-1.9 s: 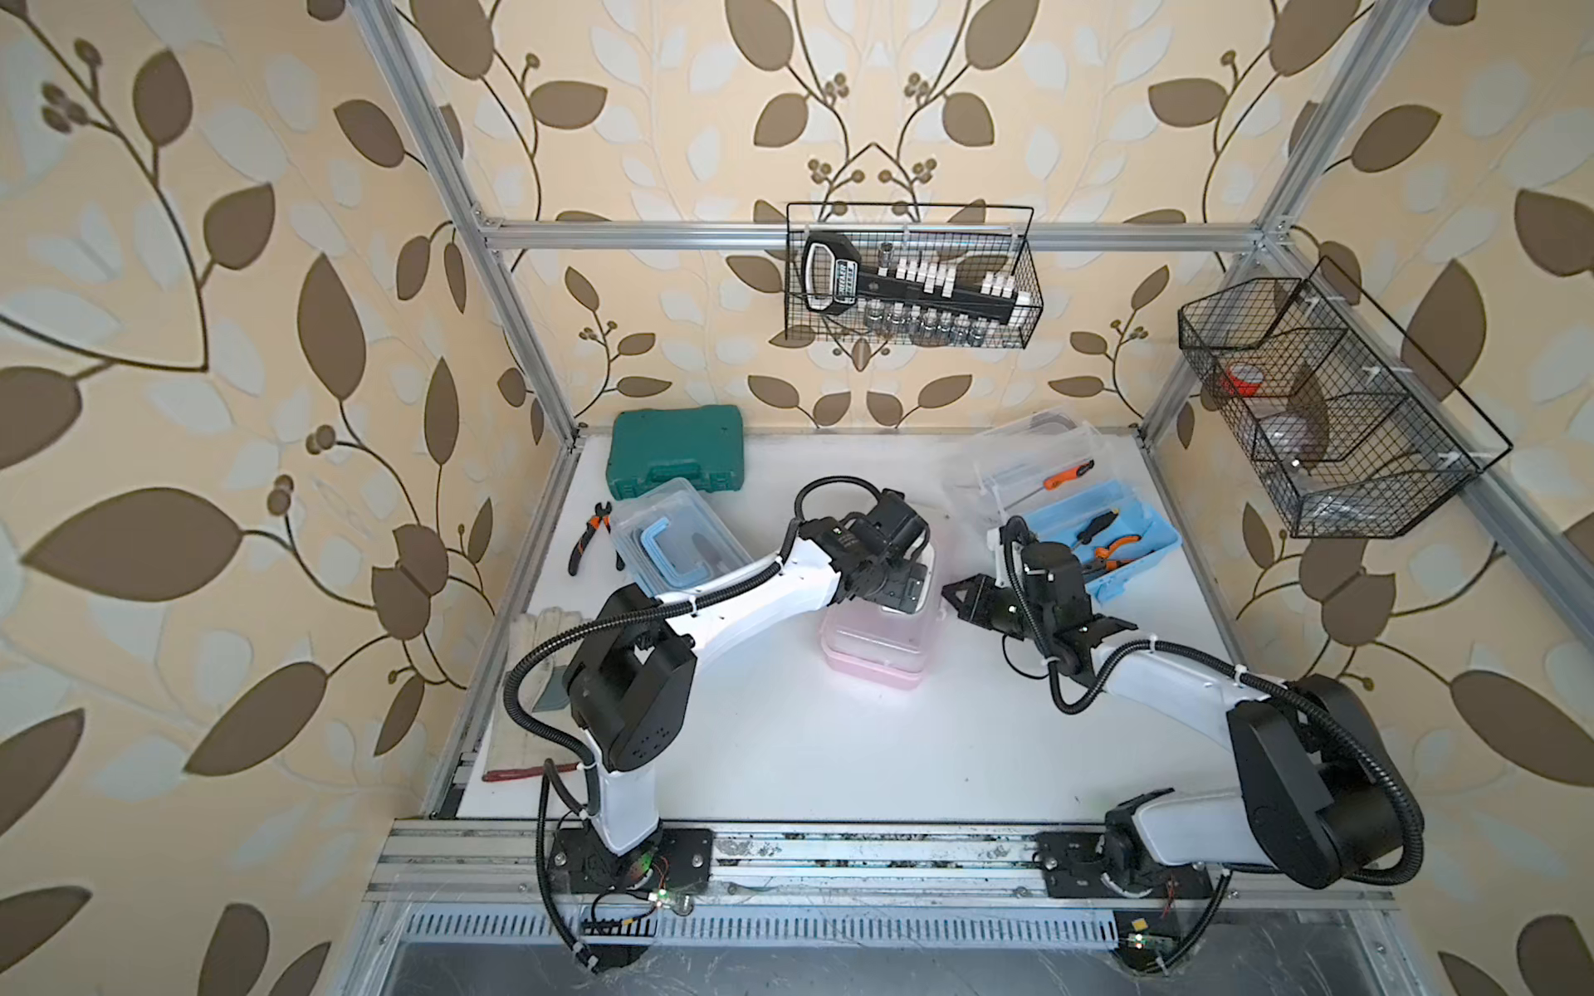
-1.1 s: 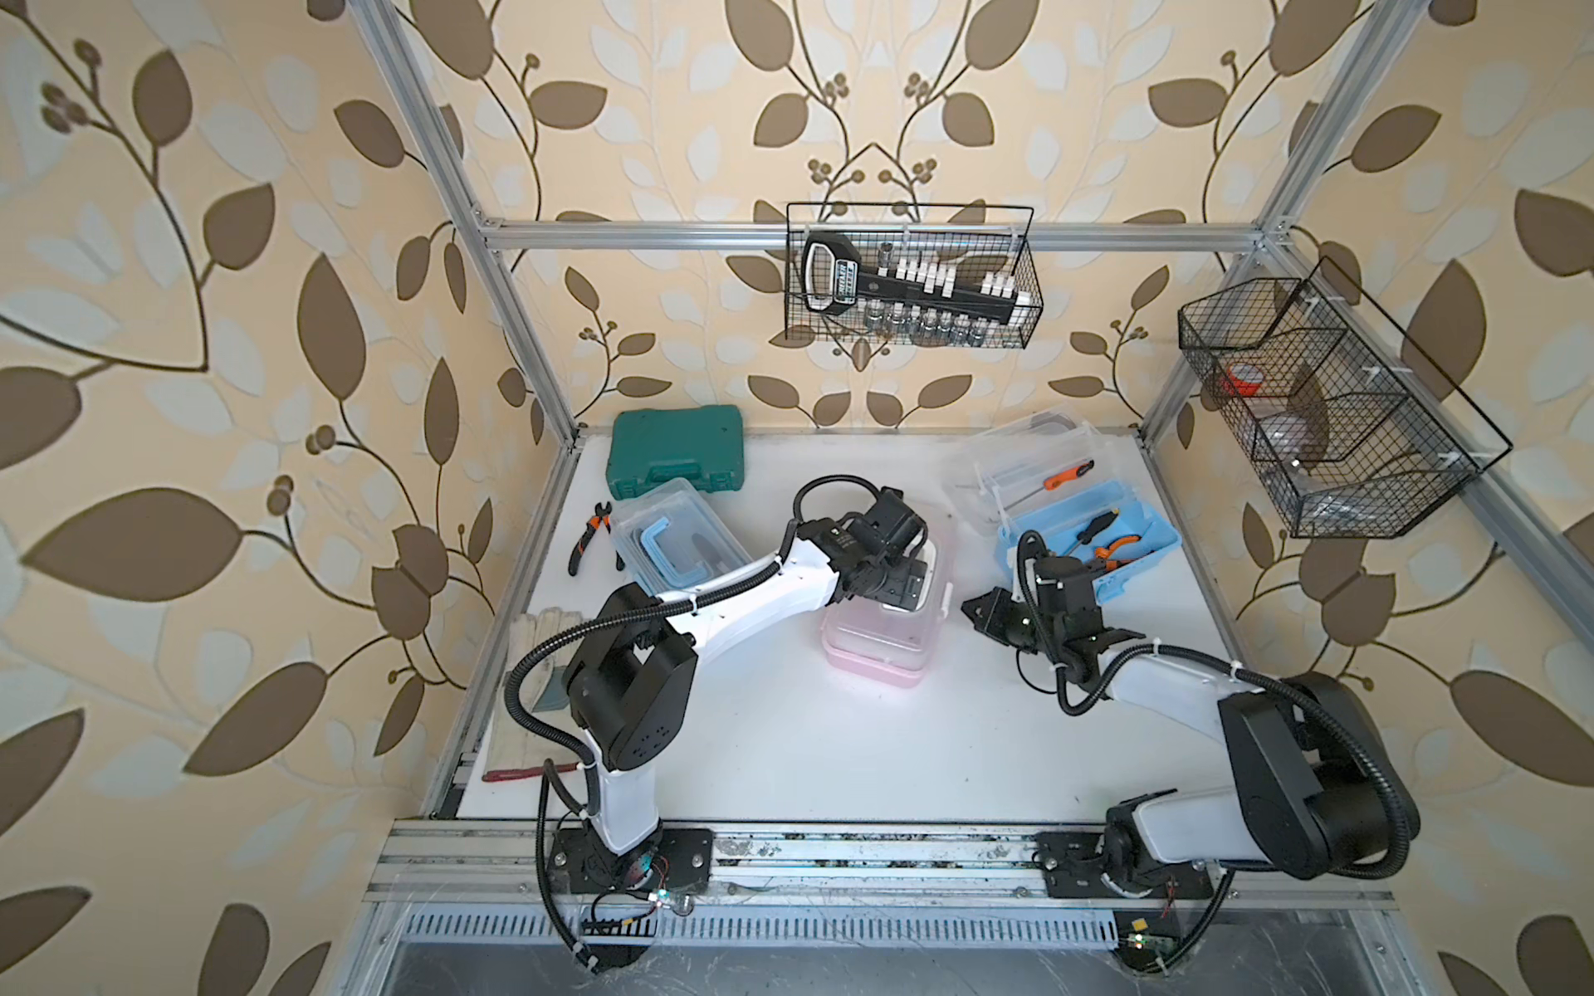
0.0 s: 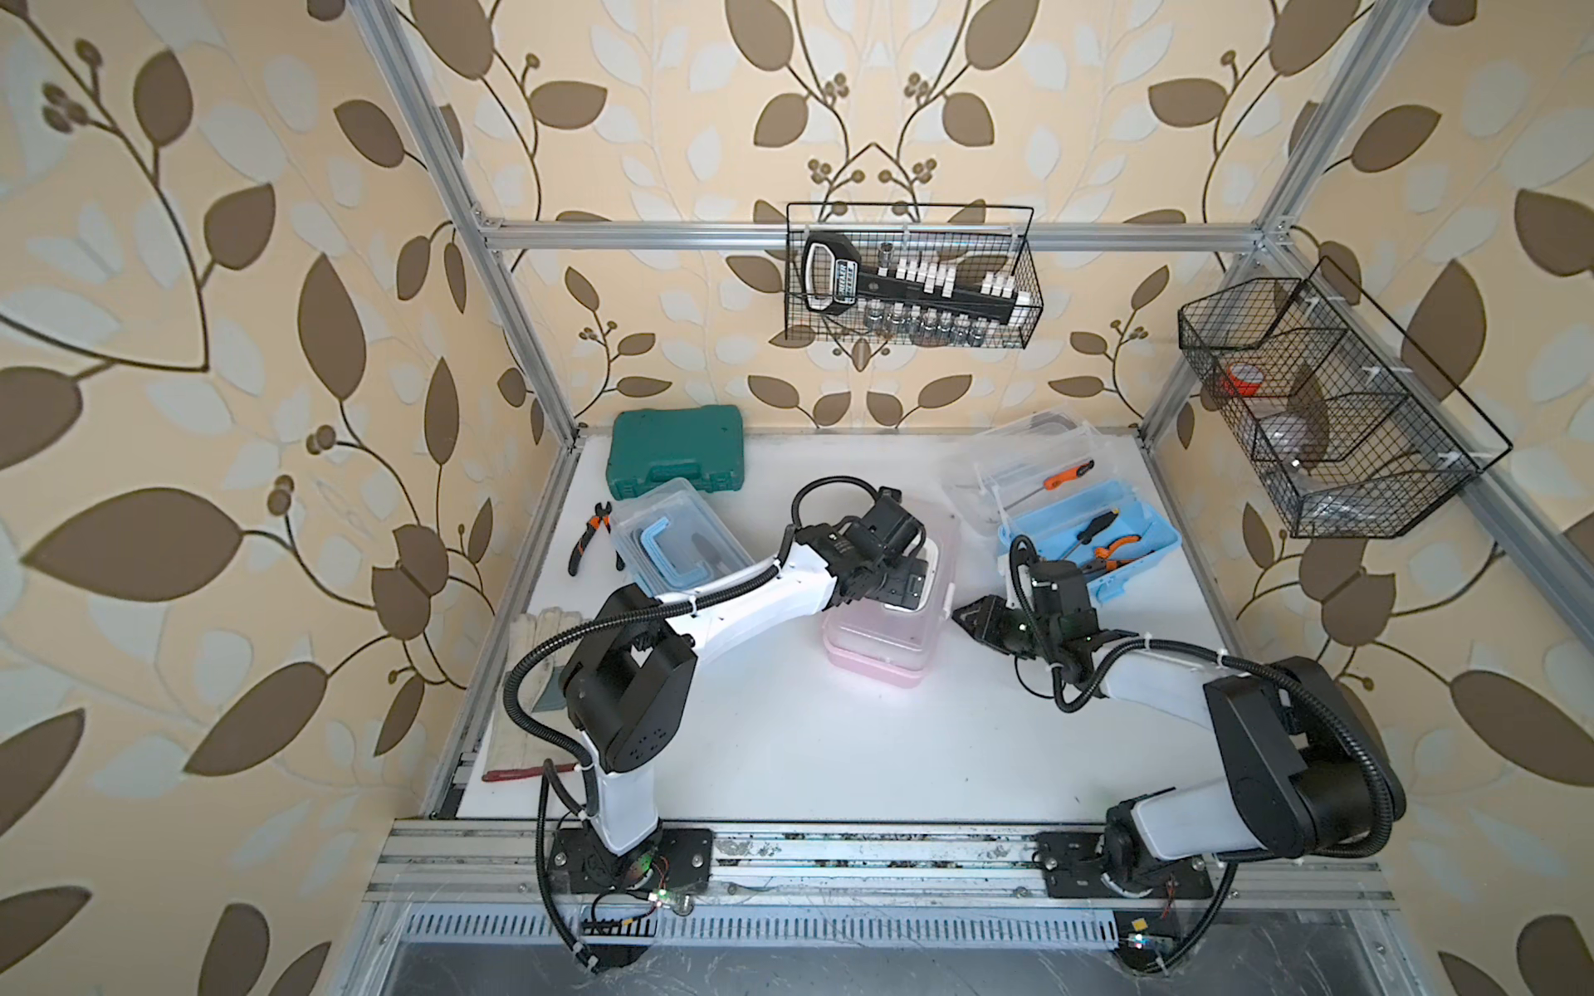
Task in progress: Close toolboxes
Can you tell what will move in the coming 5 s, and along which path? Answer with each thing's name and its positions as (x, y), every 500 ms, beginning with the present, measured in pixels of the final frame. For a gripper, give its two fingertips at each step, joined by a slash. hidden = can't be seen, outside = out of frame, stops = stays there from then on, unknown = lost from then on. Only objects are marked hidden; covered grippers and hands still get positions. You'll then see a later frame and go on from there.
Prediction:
pink toolbox: (889, 595) (878, 589) (866, 584) (856, 579) (851, 578) (840, 570) (821, 552) (807, 538) stops
robot's left gripper: (856, 567)/(913, 584) (855, 566)/(912, 587) (848, 554)/(904, 580) (832, 534)/(891, 560) (812, 554)/(872, 578) (803, 561)/(863, 585) (799, 563)/(859, 585) (794, 565)/(855, 586) (805, 588)/(865, 609) (852, 630)/(909, 654) (848, 642)/(903, 666)
robot's right gripper: (954, 615)/(964, 620) (952, 609)/(968, 615) (934, 613)/(948, 618) (901, 585)/(915, 590) (892, 615)/(905, 619) (885, 608)/(895, 611) (872, 561)/(883, 565) (880, 544)/(892, 548) (965, 516)/(991, 523) (1017, 543)/(1047, 554) (1013, 567)/(1041, 578)

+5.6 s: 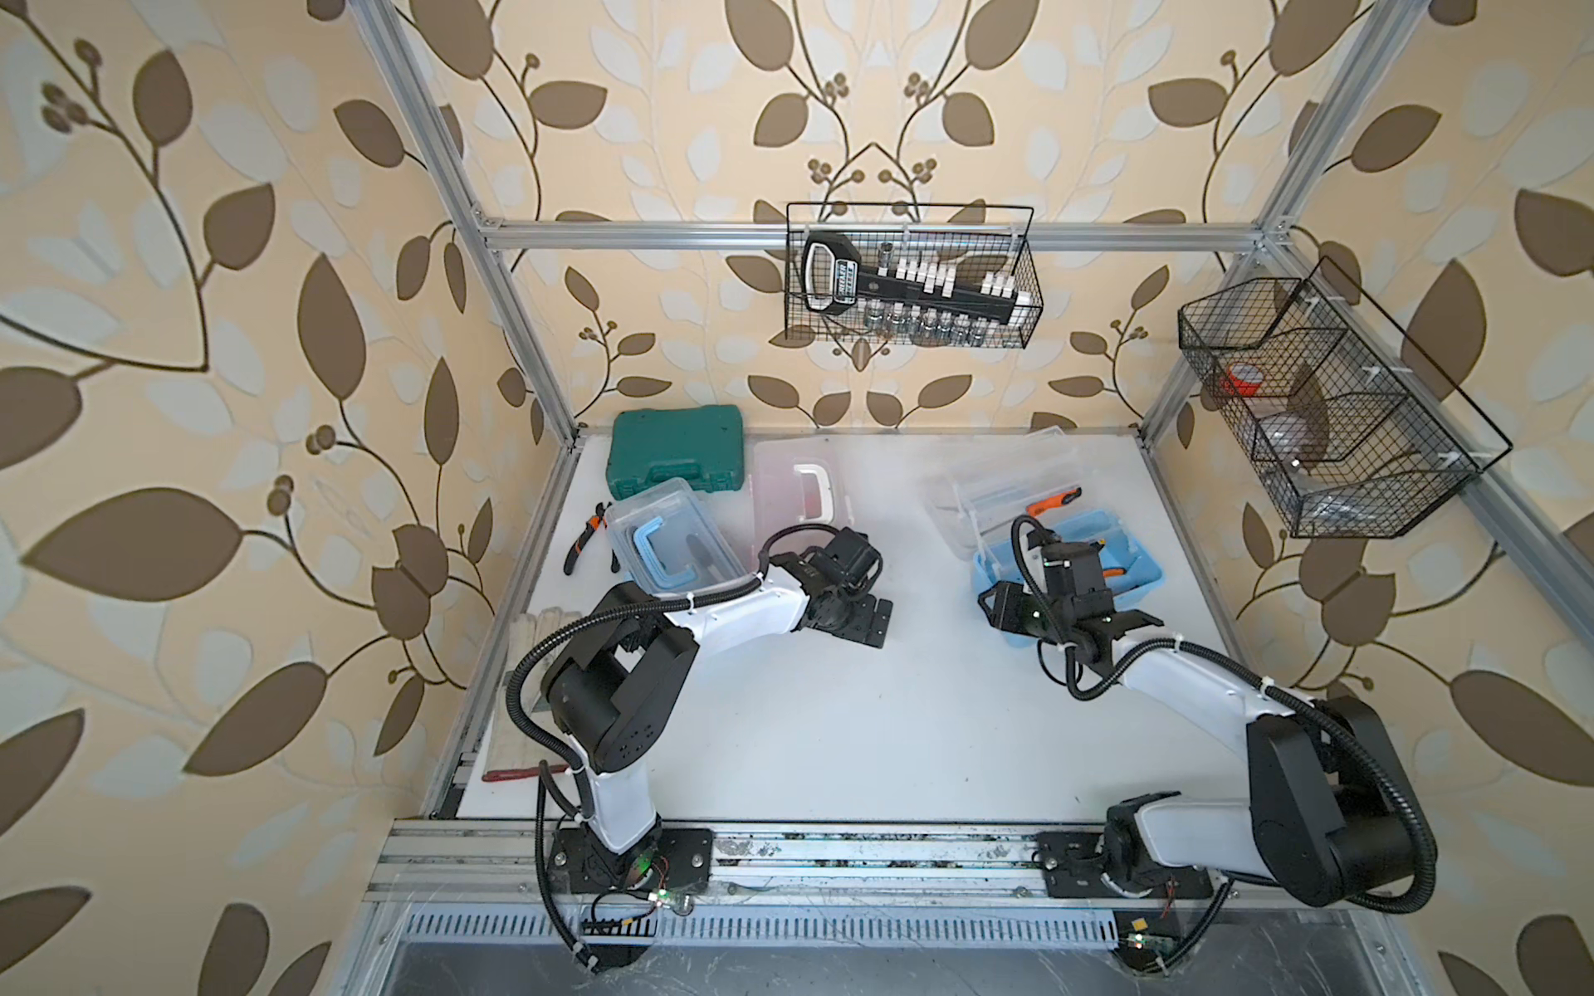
blue toolbox with clear lid and orange tools: (1044, 540) (1035, 555) (1026, 569) (1021, 578) (1024, 578) (1024, 578) (1018, 578) (1012, 578) (1006, 580) stops
robot's left gripper: (825, 610)/(879, 625) (821, 583)/(874, 591) (864, 551)/(917, 560) (907, 488)/(959, 498) (923, 484)/(971, 494) (931, 521)/(974, 531) (928, 543)/(972, 554) (932, 556)/(980, 572) (955, 574)/(1005, 598) stops
robot's right gripper: (979, 600)/(1004, 605) (978, 637)/(1003, 643) (1001, 630)/(1029, 642) (1067, 602)/(1095, 621) (1091, 614)/(1117, 636) (1080, 609)/(1104, 630) (1073, 615)/(1092, 632) (1060, 596)/(1083, 611) (1049, 590)/(1075, 605) (1047, 584)/(1079, 603) (1063, 570)/(1095, 590)

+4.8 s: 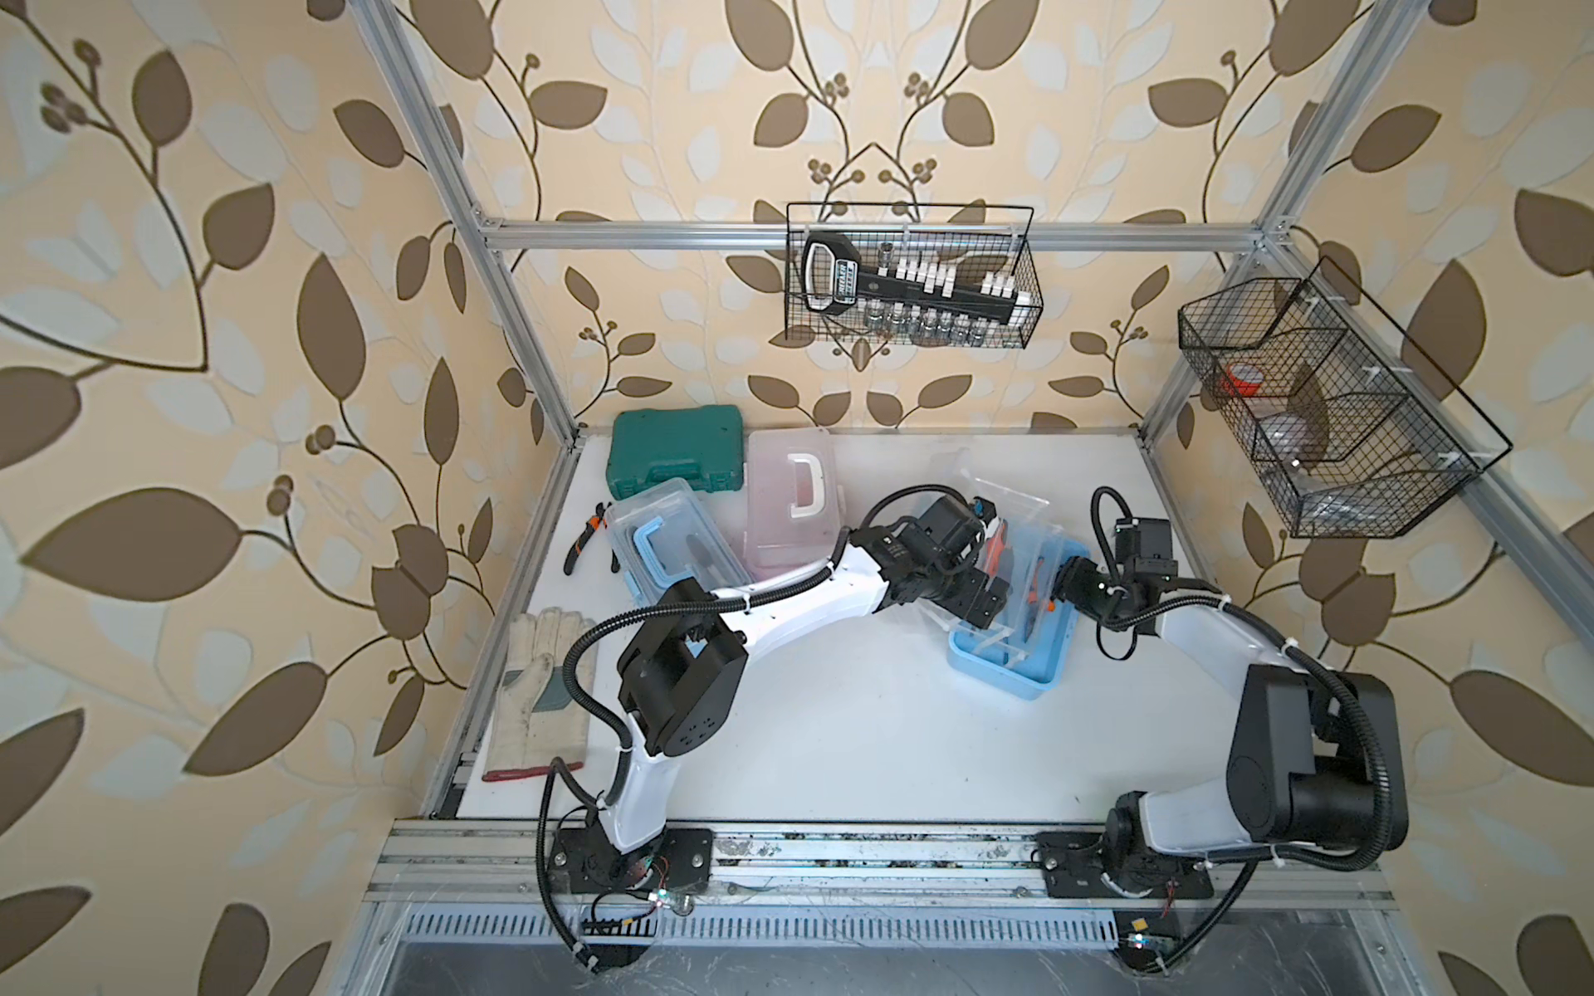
robot's right gripper: (1052, 581)/(1085, 600) (1063, 560)/(1094, 580) (1049, 578)/(1072, 593) (1047, 579)/(1067, 592) (1037, 581)/(1060, 595) (1050, 565)/(1079, 582) (1018, 565)/(1035, 574) (1016, 570)/(1029, 576) (1012, 564)/(1023, 570) (1007, 562)/(1025, 571) (997, 561)/(1028, 574)

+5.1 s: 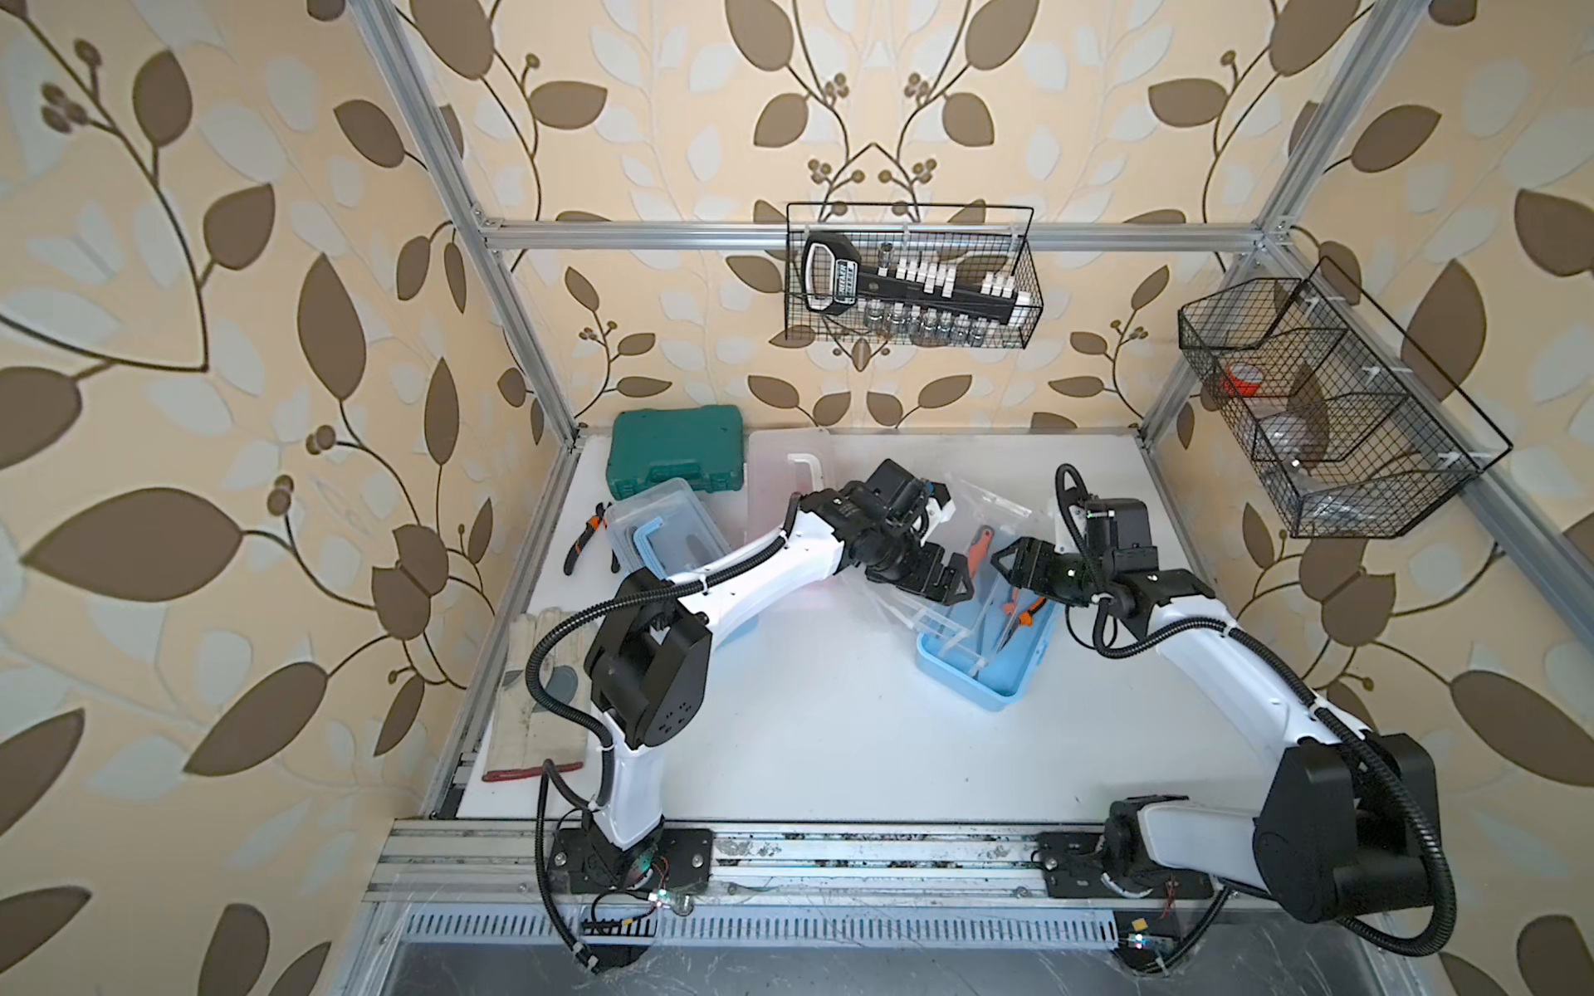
blue toolbox with clear lid and orange tools: (974, 595) (967, 596) (959, 597) (944, 599) (939, 602) (949, 604) (960, 607) (971, 610) stops
robot's left gripper: (918, 573)/(968, 589) (919, 580)/(967, 586) (907, 583)/(954, 585) (875, 576)/(930, 593) (878, 579)/(934, 596) (891, 584)/(947, 599) (916, 595)/(971, 601) (937, 610)/(986, 606) (930, 628)/(977, 622) (908, 619)/(960, 622) (893, 630)/(947, 633)
robot's right gripper: (995, 559)/(1027, 571) (972, 555)/(1004, 565) (976, 548)/(1010, 558) (978, 544)/(1029, 555) (1007, 593)/(1060, 613) (1003, 617)/(1057, 638) (1040, 607)/(1098, 631) (1048, 594)/(1105, 620) (1044, 593)/(1100, 618) (1041, 593)/(1097, 618) (1040, 569)/(1096, 593)

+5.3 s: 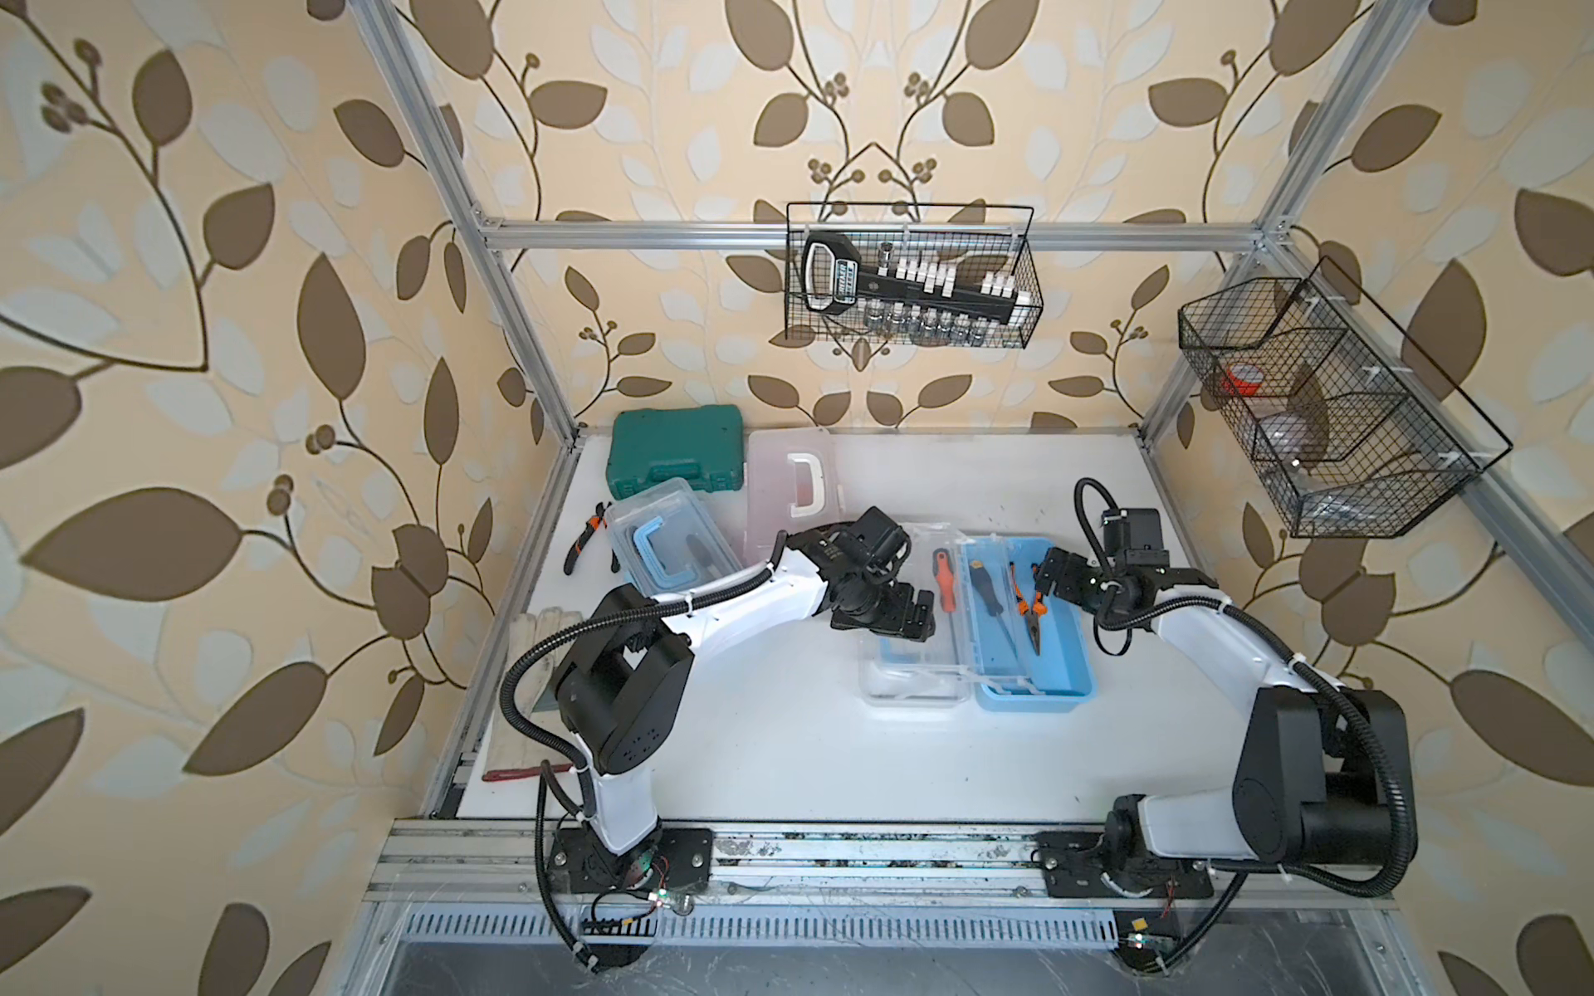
robot's left gripper: (877, 621)/(932, 630) (850, 611)/(907, 623) (789, 598)/(846, 597) (783, 610)/(840, 605) (782, 612)/(839, 608) (801, 596)/(858, 596) (831, 581)/(890, 591) (839, 573)/(898, 585) (803, 564)/(864, 575) (818, 588)/(875, 604) (848, 574)/(906, 594)
robot's right gripper: (1037, 574)/(1093, 598) (1033, 582)/(1089, 606) (1031, 580)/(1088, 602) (950, 562)/(1010, 563) (981, 561)/(1044, 567) (1061, 589)/(1122, 614) (1043, 606)/(1101, 630) (1071, 583)/(1130, 612) (1104, 598)/(1161, 634) (1085, 598)/(1141, 631) (1069, 593)/(1124, 624)

